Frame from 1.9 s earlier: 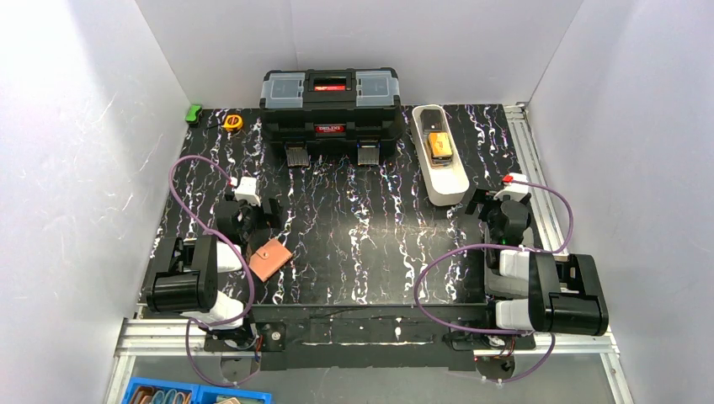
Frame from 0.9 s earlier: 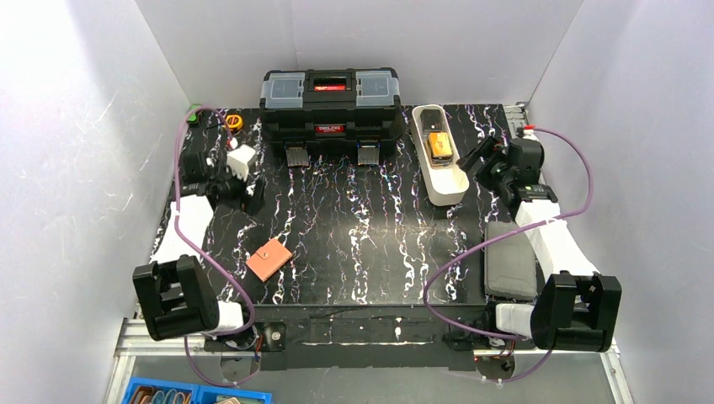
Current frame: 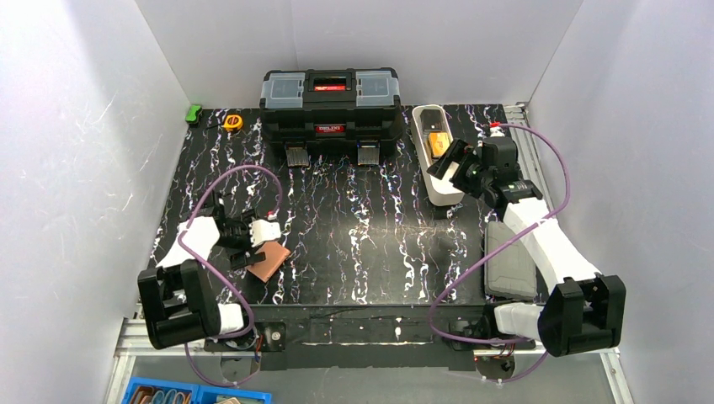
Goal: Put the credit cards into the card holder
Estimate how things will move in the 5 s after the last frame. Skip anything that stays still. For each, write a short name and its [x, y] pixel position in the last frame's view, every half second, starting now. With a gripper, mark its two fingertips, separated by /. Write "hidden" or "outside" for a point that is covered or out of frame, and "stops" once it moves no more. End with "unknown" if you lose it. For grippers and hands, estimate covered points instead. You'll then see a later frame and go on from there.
brown leather card holder: [268, 260] [295, 264] [320, 269] stops
white oblong tray: [440, 154] [440, 154] [440, 154] [440, 154] [437, 163] [432, 192] [413, 208] [409, 214] [409, 216] [409, 217] [396, 216]
orange-topped card stack: [440, 146] [440, 146] [440, 146] hidden hidden [434, 181] [415, 197] [410, 204] [409, 206] [409, 207] [393, 208]
black card: [432, 121] [432, 121] [432, 121] [432, 121] [432, 129] [427, 154] [399, 169] hidden hidden hidden hidden
left gripper: [238, 266]/[264, 257] [267, 265]/[294, 260] [301, 257]/[331, 235] [286, 240]/[313, 219] [279, 234]/[302, 216] [278, 233]/[300, 216] [279, 232]/[301, 215] [279, 231]/[301, 213] [279, 231]/[301, 212] [277, 230]/[299, 211] [273, 225]/[294, 206]
right gripper: [430, 172]/[455, 142] [425, 184]/[441, 149] [427, 179]/[432, 147] [424, 169]/[427, 146] [421, 180]/[424, 162] [410, 217]/[418, 204] [397, 234]/[404, 221] [384, 208]/[392, 201] [380, 197]/[388, 193] [379, 198]/[387, 193] [359, 204]/[368, 199]

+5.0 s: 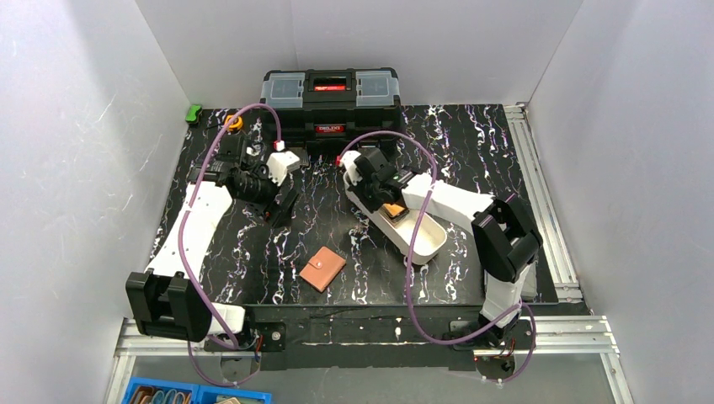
brown leather card holder: [322, 269] [322, 269] [322, 269] [322, 269] [322, 269] [322, 270] [327, 267] [330, 262] [333, 265] [327, 263] [320, 253]
left gripper: [273, 225]/[295, 206] [269, 227]/[288, 209] [266, 233]/[285, 214] [264, 262]/[286, 241] [282, 275]/[300, 247] [300, 288]/[315, 254] [305, 282]/[320, 253] [289, 265]/[311, 258] [296, 256]/[319, 262] [292, 249]/[317, 253] [290, 238]/[315, 243]
right gripper: [359, 204]/[368, 199] [350, 207]/[359, 201] [341, 240]/[357, 232] [342, 277]/[332, 251] [344, 278]/[334, 253] [346, 279]/[336, 255] [346, 267]/[342, 255] [344, 262]/[340, 253] [343, 269]/[337, 259] [336, 267]/[330, 257] [328, 260]/[322, 251]

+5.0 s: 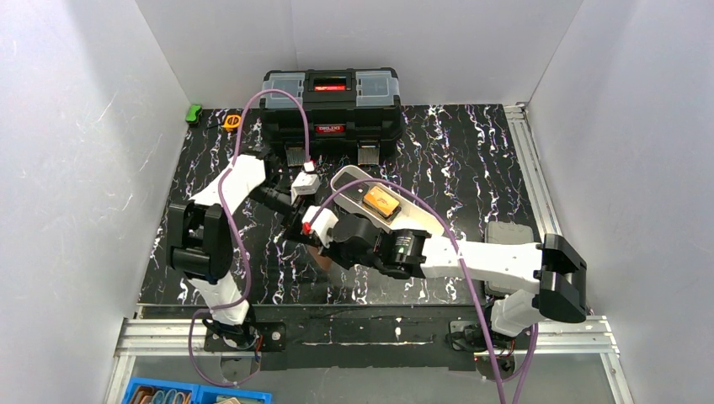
brown leather card holder: [320, 253] [315, 249] [313, 242] [314, 233] [312, 242] [325, 229] [331, 215] [325, 210] [319, 205] [315, 200] [313, 198]
left gripper: [290, 238]/[315, 243] [294, 236]/[311, 239] [300, 233]/[309, 232] [306, 229]/[311, 225] [304, 237]/[311, 232] [307, 239]/[305, 209] [308, 233]/[304, 195] [305, 223]/[307, 198] [303, 214]/[310, 201] stops
right gripper: [328, 260]/[322, 251] [325, 256]/[320, 247] [335, 255]/[324, 242] [354, 264]/[332, 243] [331, 256]/[319, 243] [335, 235]/[329, 225] [340, 224]/[335, 213] [335, 220]/[330, 209] [330, 217]/[324, 205] [325, 215]/[319, 202] [322, 213]/[316, 200]

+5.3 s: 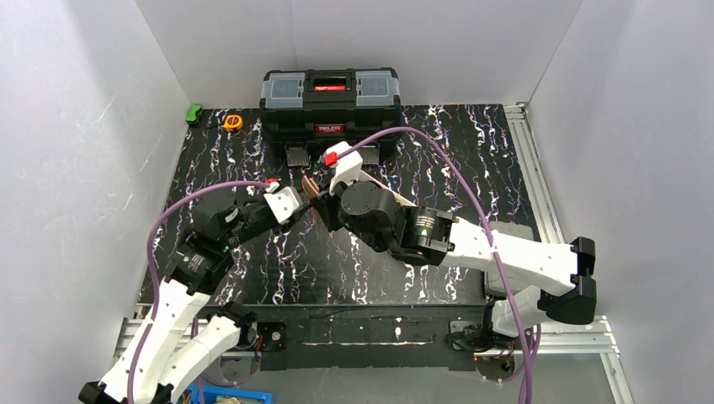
brown leather card holder: [315, 199] [309, 203] [311, 202] [314, 201] [313, 205] [311, 208] [311, 208] [313, 210] [314, 213] [315, 217] [317, 222]
right gripper: [322, 213]/[317, 200] [319, 216]/[314, 204] [320, 216]/[314, 203] [320, 215]/[315, 202] [320, 218]/[314, 205] [319, 221]/[314, 208] [320, 221]/[314, 209] [321, 223]/[316, 211] [323, 226]/[318, 215] [326, 229]/[320, 219] [332, 238]/[324, 226]

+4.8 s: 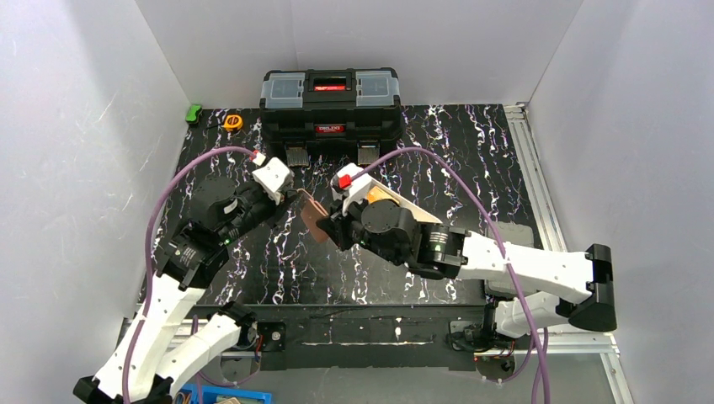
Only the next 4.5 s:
brown leather card holder: [316, 219] [319, 226] [322, 233] [321, 230] [315, 238] [325, 258] [340, 279] [337, 279] stops
left gripper: [298, 198]/[301, 193] [303, 205]/[306, 200] [308, 212]/[310, 207] [306, 213]/[309, 209] [300, 215]/[304, 209] [292, 238]/[307, 230] [284, 269]/[313, 257] [269, 265]/[298, 254] [268, 269]/[295, 258] [283, 284]/[310, 270]
right gripper: [327, 231]/[321, 221] [340, 248]/[328, 232] [353, 265]/[335, 243] [348, 276]/[328, 255] [325, 272]/[309, 254] [327, 268]/[315, 256] [341, 268]/[331, 261] [329, 272]/[320, 260] [332, 274]/[323, 262] [353, 274]/[341, 267]

